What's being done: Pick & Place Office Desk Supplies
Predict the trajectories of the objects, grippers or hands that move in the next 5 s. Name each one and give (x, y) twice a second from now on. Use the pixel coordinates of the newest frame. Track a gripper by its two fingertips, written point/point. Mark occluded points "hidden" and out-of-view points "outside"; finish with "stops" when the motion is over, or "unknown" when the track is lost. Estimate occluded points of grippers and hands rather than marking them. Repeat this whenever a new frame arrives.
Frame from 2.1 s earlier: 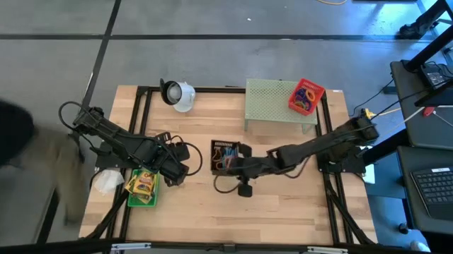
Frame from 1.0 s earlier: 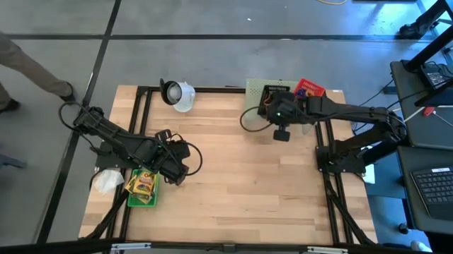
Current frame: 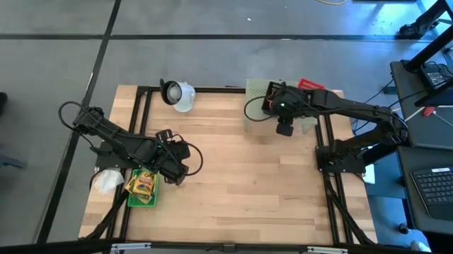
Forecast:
green basket of yellow packets: (144, 188) (144, 188) (144, 188) (144, 188) (144, 189) (154, 183) (189, 153) (210, 140) (216, 141) (219, 143) (219, 143)
robot's left gripper: (179, 150)/(181, 158) (161, 174)/(162, 182) (143, 201)/(142, 210) (143, 202)/(142, 211) (144, 206)/(144, 207) (153, 202)/(153, 202) (187, 171)/(187, 171) (212, 155)/(212, 155) (217, 155)/(216, 158) (202, 150)/(202, 157) (178, 147)/(179, 152)
robot's right gripper: (278, 117)/(280, 110) (266, 127)/(267, 119) (262, 139)/(263, 131) (261, 141)/(263, 133) (261, 141)/(263, 133) (261, 142)/(263, 134) (262, 149)/(263, 141) (263, 151)/(263, 142) (262, 150)/(263, 142) (249, 156)/(250, 148) (226, 168)/(225, 160)

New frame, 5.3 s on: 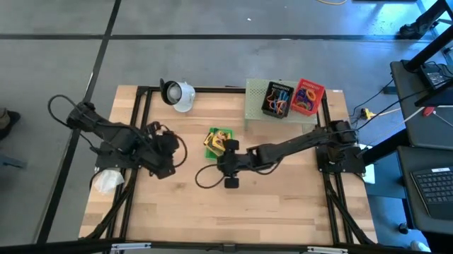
green basket of yellow packets: (219, 143) (219, 141) (219, 141) (220, 141) (221, 142) (220, 142) (227, 128) (243, 104) (253, 99) (256, 99) (257, 99)
robot's right gripper: (218, 168)/(219, 161) (217, 163)/(218, 156) (215, 163)/(215, 156) (219, 160)/(220, 153) (222, 163)/(223, 158) (224, 163)/(224, 163) (231, 146)/(231, 145) (246, 117)/(246, 116) (256, 114)/(256, 114) (257, 114)/(258, 113) (258, 114)/(259, 110)

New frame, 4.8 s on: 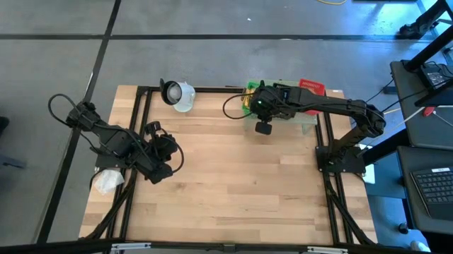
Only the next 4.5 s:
robot's left gripper: (174, 146)/(175, 149) (173, 149)/(174, 152) (174, 151)/(175, 155) (165, 151)/(165, 155) (158, 165)/(158, 169) (180, 198)/(178, 202) (174, 172)/(172, 175) (175, 167)/(174, 170) (176, 168)/(175, 171) (181, 157)/(181, 160)
robot's right gripper: (258, 114)/(259, 111) (260, 114)/(262, 107) (275, 114)/(280, 109) (280, 135)/(283, 128) (280, 164)/(280, 156) (289, 169)/(286, 161) (287, 170)/(285, 163) (285, 172)/(282, 165) (284, 173)/(282, 166) (282, 168)/(280, 161)

